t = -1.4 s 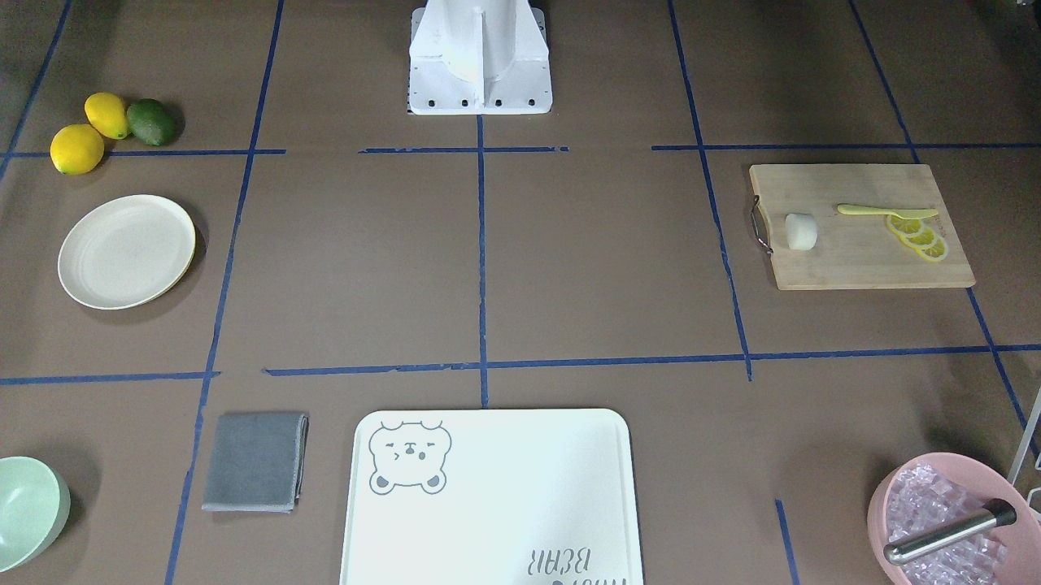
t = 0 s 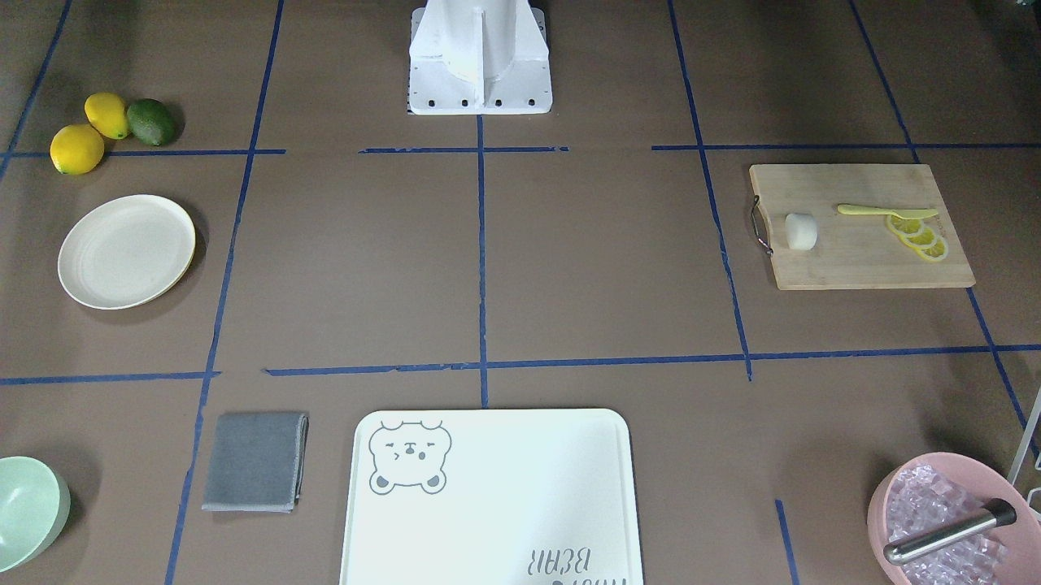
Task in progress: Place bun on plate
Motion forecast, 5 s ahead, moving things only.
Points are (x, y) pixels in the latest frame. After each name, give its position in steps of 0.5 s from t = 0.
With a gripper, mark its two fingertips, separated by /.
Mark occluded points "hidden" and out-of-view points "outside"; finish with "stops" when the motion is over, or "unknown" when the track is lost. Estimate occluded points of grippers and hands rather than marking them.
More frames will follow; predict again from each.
round white plate: (127, 252) (127, 252) (127, 252) (127, 252) (127, 252) (128, 251) (130, 250) (132, 249) (153, 241) (242, 235) (406, 242)
robot's right gripper: outside outside (35, 270)/outside (77, 254)/(19, 255) (94, 251)/(37, 253) (92, 255)/(38, 255) (90, 254)/(51, 255) (75, 252)/(68, 252) (70, 227)/(67, 227) (179, 230)/(176, 230) (359, 232)/(357, 232)

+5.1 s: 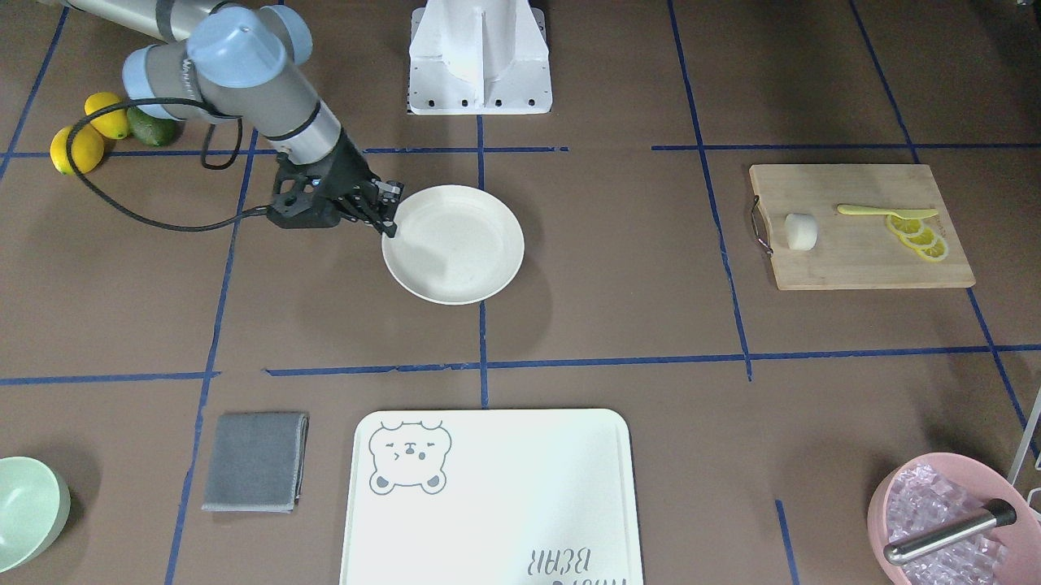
round white plate: (454, 244) (464, 250) (475, 255) stops
robot's left gripper: outside outside outside outside outside/(1027, 218) (954, 197)/(896, 195) (864, 205)/(811, 207) (839, 230)/(788, 231) (826, 235)/(779, 236) (822, 233)/(775, 233) (818, 232)/(777, 232)
robot's right gripper: (390, 232)/(388, 232) (426, 239)/(423, 239) (427, 241)/(419, 241) (437, 233)/(393, 232) (381, 227)/(319, 225) (271, 244)/(200, 248) (173, 259)/(95, 267) (93, 257)/(12, 267) (69, 253)/outside stops

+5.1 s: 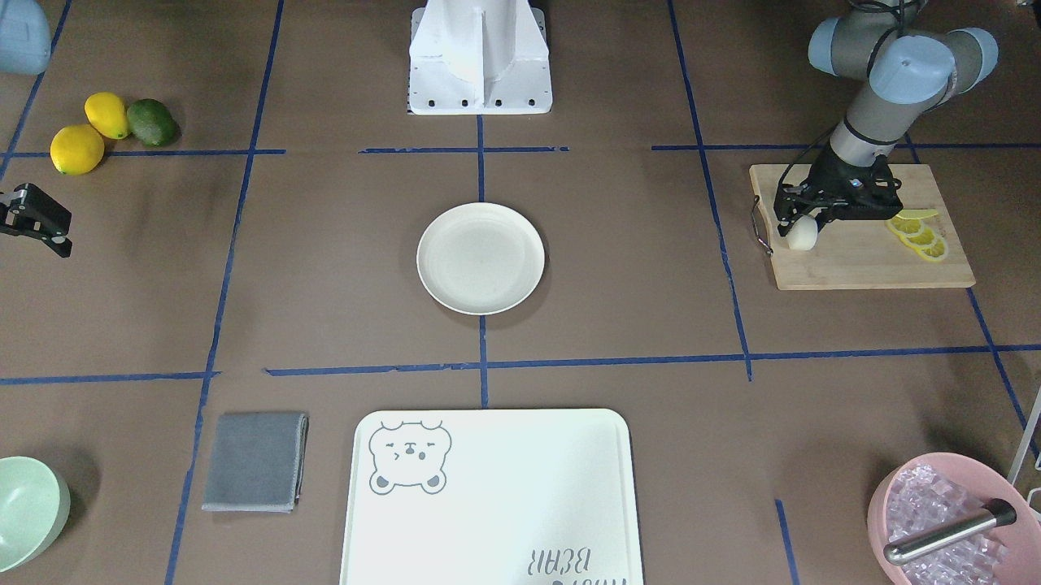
small white bun: (800, 231) (778, 232) (756, 234) (717, 236) (617, 240) (517, 244) (486, 249) stops
robot's left gripper: (815, 233)/(779, 233) (806, 233)/(786, 233) (795, 226)/(778, 226) (717, 237)/(698, 238) (584, 235)/(566, 238) (504, 242)/(486, 245) (492, 253)/(474, 256) (501, 252)/(465, 257) (524, 240)/(467, 247) (669, 236)/(605, 239) (893, 252)/(819, 245)
robot's right gripper: (66, 252)/outside (66, 252)/outside (55, 250)/outside (22, 236)/outside outside outside outside outside outside outside outside

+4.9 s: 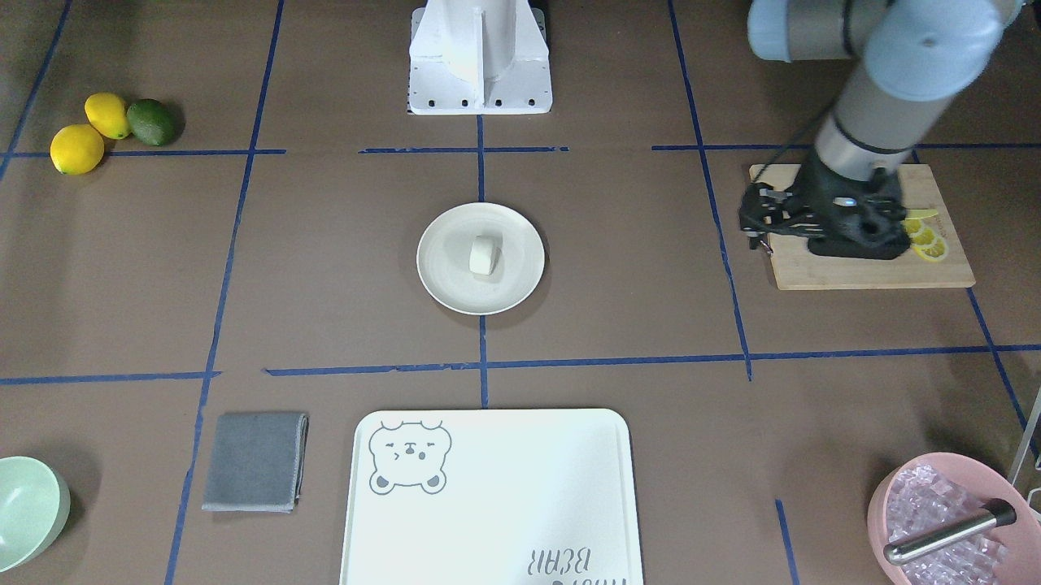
robot's left gripper: (826, 249)/(755, 244) outside/(989, 236) outside outside outside outside stops

